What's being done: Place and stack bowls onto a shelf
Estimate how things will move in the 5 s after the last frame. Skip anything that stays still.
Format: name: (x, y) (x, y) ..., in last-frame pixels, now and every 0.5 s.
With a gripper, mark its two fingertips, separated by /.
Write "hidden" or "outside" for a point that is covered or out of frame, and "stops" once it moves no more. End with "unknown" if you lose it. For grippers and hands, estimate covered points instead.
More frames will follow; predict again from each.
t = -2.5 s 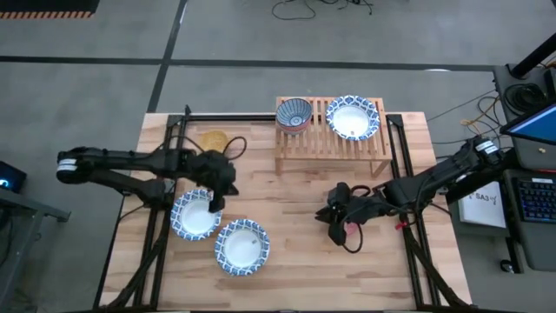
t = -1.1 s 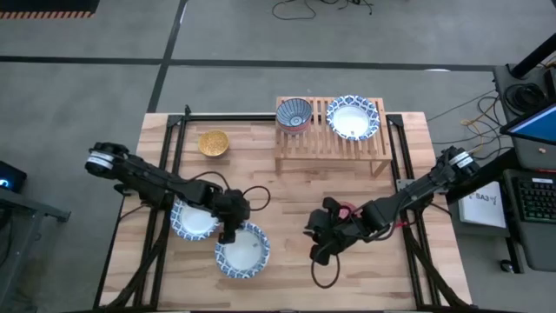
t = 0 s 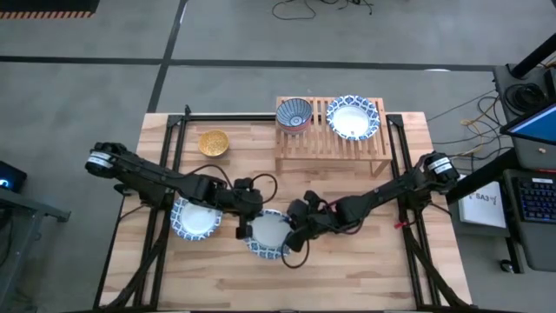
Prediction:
blue patterned white dish: (268, 234) (267, 232) (266, 229) (268, 227) (268, 226) (266, 223) (268, 220) (269, 216) (268, 213) stops
blue patterned white dish: (268, 236) (267, 233) (266, 231) (268, 228) (268, 228) (266, 225) (268, 222) (269, 218) (268, 214) stops
robot's left gripper: (262, 214)/(262, 215) (253, 210)/(253, 218) (248, 204)/(247, 216) (244, 216)/(243, 227) (249, 235)/(246, 245) (249, 236)/(247, 245) (249, 236)/(247, 245) (249, 236)/(247, 245) (250, 226)/(249, 236) (254, 208)/(254, 214) (253, 211)/(253, 214)
robot's right gripper: (284, 219)/(284, 219) (277, 218)/(278, 218) (275, 212)/(278, 206) (281, 237)/(280, 229) (283, 253)/(282, 245) (281, 246)/(279, 240) (282, 241)/(280, 236) (279, 238)/(279, 238) (274, 240)/(273, 236) (275, 240)/(273, 231) (274, 237)/(272, 229)

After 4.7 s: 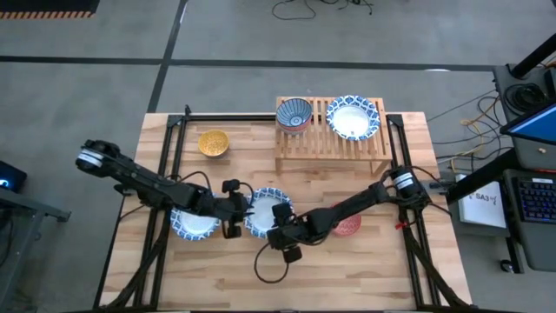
robot's left gripper: (253, 208)/(254, 212) (253, 211)/(254, 214) (254, 211)/(254, 214) (248, 226)/(247, 228) (247, 242)/(247, 244) (253, 226)/(254, 228) (243, 212)/(244, 217) (246, 201)/(248, 210) (254, 205)/(255, 212) (256, 212)/(256, 213) (253, 220)/(253, 220)
robot's right gripper: (275, 238)/(272, 229) (274, 236)/(273, 230) (273, 234)/(272, 232) (271, 231)/(271, 230) (268, 225)/(268, 225) (267, 225)/(267, 225) (274, 230)/(274, 229) (274, 229)/(274, 229) (274, 229)/(274, 229) (274, 230)/(274, 230) (272, 238)/(274, 233)

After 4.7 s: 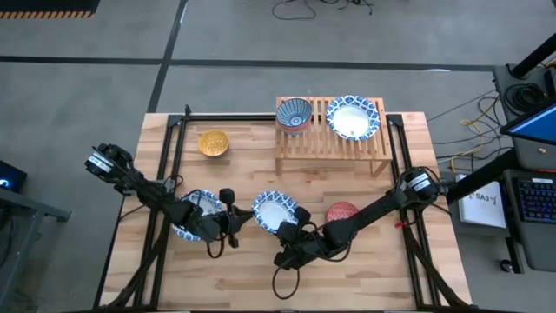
blue patterned white dish: (275, 213) (275, 220) (264, 226) (249, 230) (249, 228) (249, 227) (249, 226) (248, 226) (248, 228) (244, 227) (239, 224)
blue patterned white dish: (275, 214) (275, 219) (265, 224) (250, 227) (251, 225) (250, 223) (250, 222) (249, 219) (249, 211) (251, 203) (258, 194)
robot's left gripper: (255, 214)/(255, 214) (255, 224)/(255, 224) (253, 213)/(253, 213) (250, 209)/(250, 209) (234, 209)/(234, 209) (241, 206)/(241, 206) (244, 214)/(244, 214) (246, 210)/(246, 210) (242, 198)/(241, 204) (245, 198)/(244, 206) (247, 185)/(247, 185)
robot's right gripper: (274, 232)/(274, 232) (270, 237)/(274, 228) (278, 226)/(283, 214) (281, 227)/(285, 215) (278, 243)/(277, 231) (270, 242)/(270, 231) (269, 235)/(269, 227) (267, 229)/(267, 229) (265, 221)/(265, 221) (266, 219)/(266, 219) (272, 207)/(276, 199)

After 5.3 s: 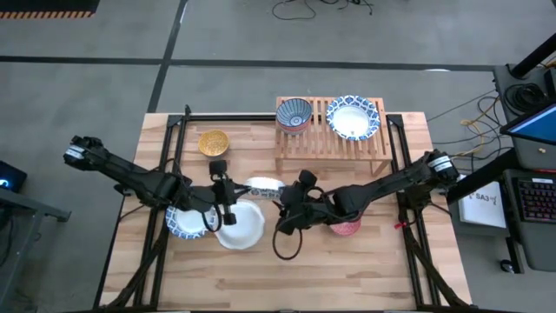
blue patterned white dish: (239, 224) (239, 224) (239, 224) (239, 224) (239, 224) (239, 224) (239, 224) (246, 225) (257, 227) stops
blue patterned white dish: (265, 189) (269, 198) (297, 169) (337, 117) (346, 115) stops
robot's left gripper: (251, 188)/(251, 188) (254, 193)/(255, 193) (249, 165)/(252, 180) (245, 163)/(250, 179) (245, 164)/(250, 180) (245, 164)/(249, 180) (238, 198)/(238, 212) (239, 219)/(237, 227) (263, 226)/(262, 229) (249, 223)/(248, 225) (238, 239)/(237, 242)
robot's right gripper: (274, 199)/(279, 188) (276, 189)/(277, 189) (300, 155)/(300, 155) (372, 88)/(372, 87) (364, 92)/(369, 90) (366, 90)/(374, 87) (351, 120)/(355, 116) (312, 198)/(313, 192) (299, 227)/(300, 222) (287, 228)/(292, 219) (278, 225)/(283, 216)

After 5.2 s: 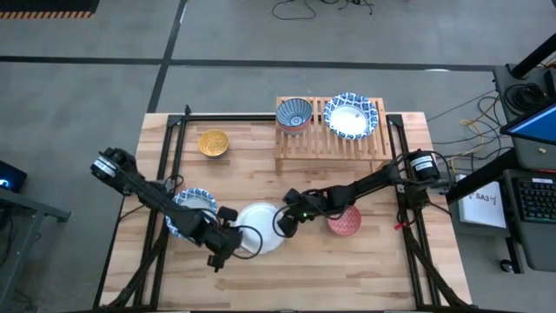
robot's left gripper: (236, 241)/(236, 243) (239, 246)/(238, 248) (241, 247)/(240, 249) (241, 249)/(241, 251) (242, 250)/(242, 253) (242, 251)/(242, 253) (244, 252)/(244, 254) (247, 253)/(246, 255) (251, 234)/(250, 237) (262, 201)/(262, 203) (263, 211)/(263, 213)
robot's right gripper: (277, 223)/(283, 215) (279, 220)/(285, 213) (277, 219)/(283, 212) (281, 217)/(286, 210) (275, 223)/(279, 216) (275, 222)/(278, 213) (284, 238)/(285, 224) (282, 233)/(287, 222) (288, 250)/(289, 236) (278, 263)/(277, 249) (280, 261)/(278, 249)

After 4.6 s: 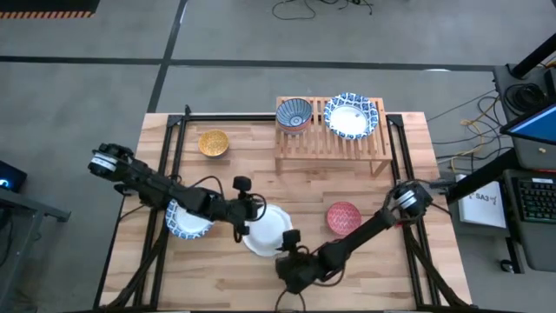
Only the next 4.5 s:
blue patterned white dish: (268, 230) (268, 230) (267, 233) (268, 221) (262, 218) (267, 217) (270, 213) (273, 205) (276, 200) (276, 201)
robot's left gripper: (263, 202)/(263, 204) (262, 210)/(262, 212) (263, 213)/(263, 215) (253, 230)/(252, 233) (248, 226)/(247, 240) (251, 216)/(253, 225) (256, 219)/(256, 219) (256, 212)/(256, 212) (257, 208)/(257, 208) (258, 207)/(258, 207)
robot's right gripper: (277, 264)/(276, 250) (280, 259)/(278, 249) (282, 254)/(282, 254) (272, 245)/(272, 245) (267, 237)/(267, 237) (266, 237)/(266, 237) (265, 236)/(265, 233) (279, 215)/(282, 204) (284, 215)/(286, 204) (282, 198)/(283, 197)

